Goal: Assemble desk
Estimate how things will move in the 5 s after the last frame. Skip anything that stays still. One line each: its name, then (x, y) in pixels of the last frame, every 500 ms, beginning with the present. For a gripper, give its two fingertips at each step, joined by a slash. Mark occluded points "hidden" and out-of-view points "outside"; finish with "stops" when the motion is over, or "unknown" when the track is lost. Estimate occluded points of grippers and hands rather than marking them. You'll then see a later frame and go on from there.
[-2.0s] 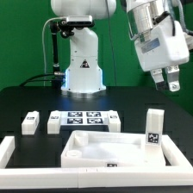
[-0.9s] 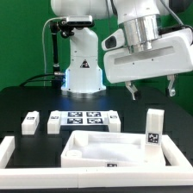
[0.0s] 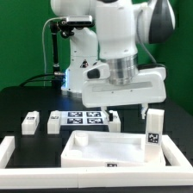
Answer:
white desk leg: (114, 122) (114, 122) (114, 122) (114, 122) (114, 122) (114, 122) (114, 121) (113, 118) (110, 111) (106, 103) (102, 94)
gripper: (111, 121)/(137, 119) (107, 118)/(132, 116) (105, 122)/(129, 116) (102, 123)/(126, 120) (102, 124)/(126, 121) (103, 127)/(126, 125) (109, 127)/(120, 125) (109, 125)/(119, 124) (105, 104)/(116, 103) (96, 95)/(108, 93) (96, 90)/(109, 88)

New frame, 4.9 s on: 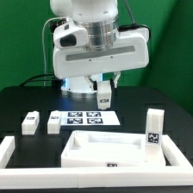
white desk leg: (104, 95) (95, 94) (82, 97) (65, 100) (71, 103) (90, 104) (76, 111) (72, 117) (71, 123) (72, 125) (74, 126)
white desk top with attached leg: (114, 150) (114, 150) (114, 150) (114, 150) (114, 150) (114, 150) (114, 150) (114, 150) (114, 150) (112, 149) (110, 148)
gripper: (97, 90)/(109, 88) (84, 79)/(98, 76) (74, 81)/(88, 80) (46, 75)/(62, 77) (65, 80)/(80, 80) (80, 83)/(95, 82) (66, 89)/(81, 87) (58, 96)/(73, 96) (62, 103)/(77, 103) (62, 104)/(77, 104) (66, 105)/(81, 106)

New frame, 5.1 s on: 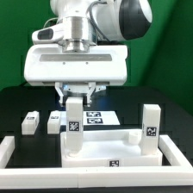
white desk leg: (74, 126) (72, 128) (71, 130) (71, 130) (71, 130) (71, 130) (69, 130) (70, 130) (70, 130) (71, 130) (79, 131)
white desk top with attached leg: (111, 148) (108, 148) (106, 148) (106, 148) (106, 148) (106, 148) (106, 148) (106, 148) (106, 148) (107, 148) (110, 147)
gripper: (66, 106)/(81, 106) (65, 109)/(80, 110) (61, 109)/(81, 110) (55, 109)/(88, 111) (59, 104)/(92, 103) (67, 113)/(99, 109) (66, 114)/(97, 108) (53, 114)/(84, 110) (54, 116)/(87, 113) (59, 116)/(79, 114) (64, 116)/(78, 115)

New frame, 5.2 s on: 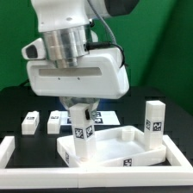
white desk leg: (83, 132) (90, 132) (91, 132) (91, 132) (92, 132) (92, 132) (94, 133) (89, 131) (99, 134) (108, 134) (105, 133)
white desk top with attached leg: (111, 147) (112, 146) (112, 146) (112, 146) (112, 146) (112, 146) (103, 144) (101, 144) (109, 144) stops
gripper: (74, 117)/(86, 118) (87, 118)/(93, 122) (85, 117)/(95, 123) (83, 116)/(99, 124) (78, 120)/(109, 121) (76, 124)/(109, 118) (84, 123)/(99, 121) (83, 119)/(93, 122) (100, 123)/(105, 127) (116, 124)/(118, 129) (102, 120)/(119, 128)

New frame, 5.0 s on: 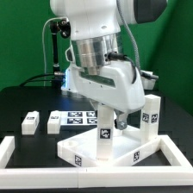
white desk leg: (105, 133) (105, 133) (105, 133) (108, 133) (104, 135) (105, 134) (110, 135) (110, 135) (111, 135) (111, 135) (100, 135)
white desk top with attached leg: (109, 144) (109, 144) (109, 144) (105, 144) (109, 144) stops
gripper: (102, 120)/(119, 128) (96, 122)/(124, 126) (92, 123)/(123, 123) (98, 123)/(110, 125) (99, 123)/(103, 128) (104, 123)/(102, 128) (106, 119)/(118, 128) (100, 120)/(129, 124) (101, 123)/(127, 123) (100, 123)/(111, 125) (96, 123)/(98, 127)

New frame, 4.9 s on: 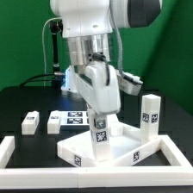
white desk leg: (100, 135) (100, 135) (100, 135) (100, 135) (100, 135) (107, 135) (102, 135) (96, 135) (96, 135) (97, 135) (99, 135)
gripper: (95, 123)/(99, 127) (99, 122)/(97, 127) (100, 118)/(112, 126) (96, 119)/(119, 125) (89, 121)/(120, 122) (98, 121)/(111, 123) (94, 119)/(98, 123) (92, 120)/(90, 125) (93, 122)/(107, 130) (86, 123)/(108, 128) (90, 124)/(104, 127)

